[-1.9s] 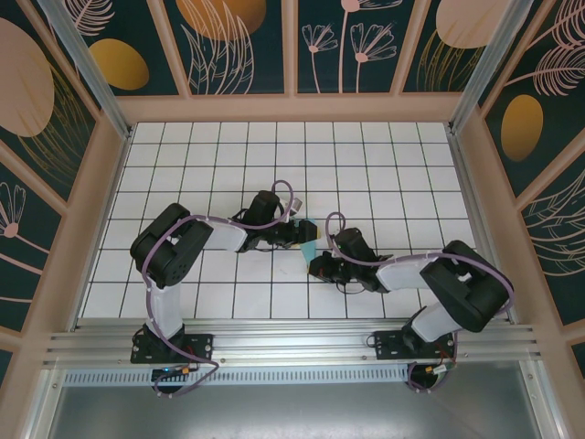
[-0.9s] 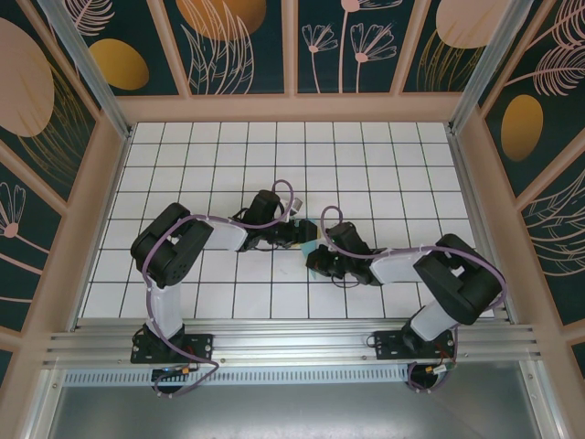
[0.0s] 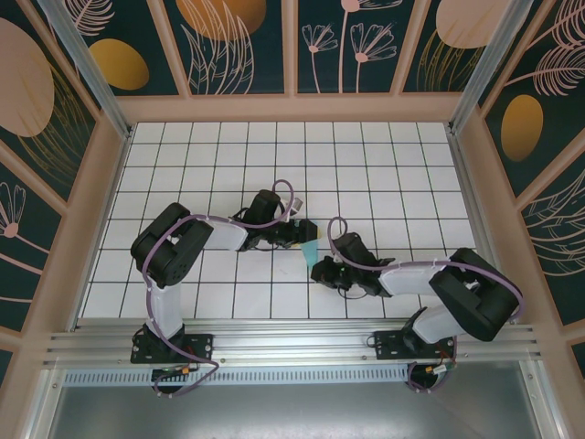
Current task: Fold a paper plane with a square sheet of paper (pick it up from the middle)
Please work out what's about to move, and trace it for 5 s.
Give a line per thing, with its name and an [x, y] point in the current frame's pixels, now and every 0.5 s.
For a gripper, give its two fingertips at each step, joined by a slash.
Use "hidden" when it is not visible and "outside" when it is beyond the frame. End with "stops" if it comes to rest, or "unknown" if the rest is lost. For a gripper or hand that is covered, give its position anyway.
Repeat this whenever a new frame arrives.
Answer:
robot's left gripper: [307, 240]/[319, 236] [307, 240]/[319, 236] [307, 240]/[319, 236] [307, 239]/[320, 235] [307, 238]/[320, 233] [307, 233]/[321, 228] [299, 214]/[314, 210] [294, 202]/[305, 200] [313, 236]/[321, 234] stops
robot's right gripper: [312, 275]/[314, 276] [312, 273]/[315, 274] [307, 268]/[309, 269] [309, 271]/[310, 271] [311, 272]/[312, 272] [313, 272]/[313, 272] [314, 272]/[314, 272] [314, 272]/[314, 272] [314, 272]/[314, 272] [312, 262]/[313, 262] [315, 270]/[315, 270]

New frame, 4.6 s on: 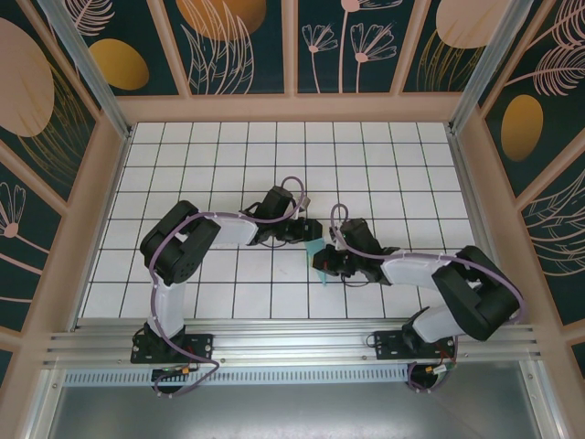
robot's left gripper: [312, 236]/[322, 234] [312, 236]/[322, 234] [312, 236]/[322, 234] [312, 236]/[322, 234] [312, 235]/[322, 233] [310, 229]/[322, 226] [308, 240]/[315, 237] [310, 251]/[318, 248] [310, 251]/[319, 248] [301, 230]/[310, 226] [295, 219]/[304, 215]
robot's right gripper: [312, 263]/[313, 263] [316, 272]/[317, 272] [321, 281]/[322, 282] [325, 283]/[326, 284] [315, 260]/[317, 261] [317, 266]/[318, 267] stops

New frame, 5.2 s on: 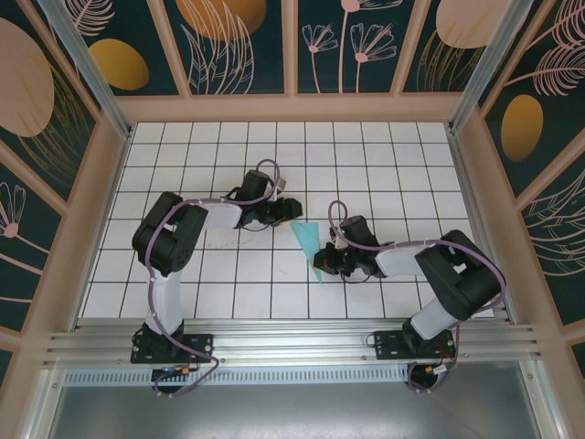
robot's left gripper: [292, 217]/[302, 213] [279, 212]/[292, 207] [287, 229]/[305, 225] [296, 232]/[320, 227] [293, 238]/[314, 234] [292, 240]/[297, 239] [290, 243]/[291, 243] stops
robot's right gripper: [313, 265]/[314, 265] [315, 262]/[317, 263] [325, 233]/[331, 236] [339, 239]/[349, 244] [340, 241]/[351, 247] [335, 240]/[345, 246] [318, 244]/[328, 249] [312, 245]/[323, 248] [304, 248]/[316, 249] [306, 251]/[318, 252] [307, 250]/[320, 252]

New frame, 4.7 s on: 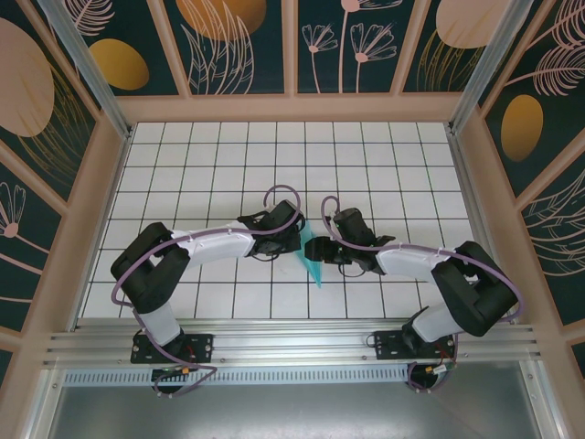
turquoise paper plane: [309, 251] [310, 251] [310, 251] [310, 250] [310, 249] [310, 239] [308, 223] [305, 223] stops
robot's left gripper: [291, 242]/[293, 242] [291, 242]/[293, 242] [292, 242]/[293, 242] [292, 242]/[293, 242] [292, 242]/[293, 242] [289, 238]/[296, 237] [260, 227]/[271, 224] [243, 227]/[254, 223] [244, 228]/[255, 224] [241, 224]/[252, 220] [229, 217]/[242, 211]
robot's right gripper: [306, 251]/[319, 252] [306, 247]/[319, 248] [305, 249]/[317, 250] [306, 256]/[316, 257] [309, 260]/[315, 260] [312, 254]/[313, 254] [309, 228]/[311, 228] [305, 229]/[311, 230] [303, 230]/[311, 230] [300, 225]/[312, 225] [323, 189]/[344, 193]

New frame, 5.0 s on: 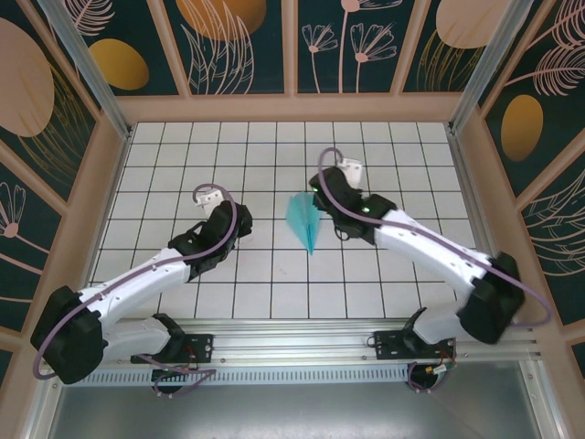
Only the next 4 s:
robot's left gripper: [229, 216]/[242, 211] [189, 207]/[221, 194] [157, 213]/[187, 197] [149, 210]/[180, 195] [147, 213]/[179, 200] [146, 205]/[177, 194] stops
robot's right gripper: [324, 189]/[345, 192] [407, 206]/[429, 216] [406, 203]/[428, 209] [397, 198]/[426, 203] stops

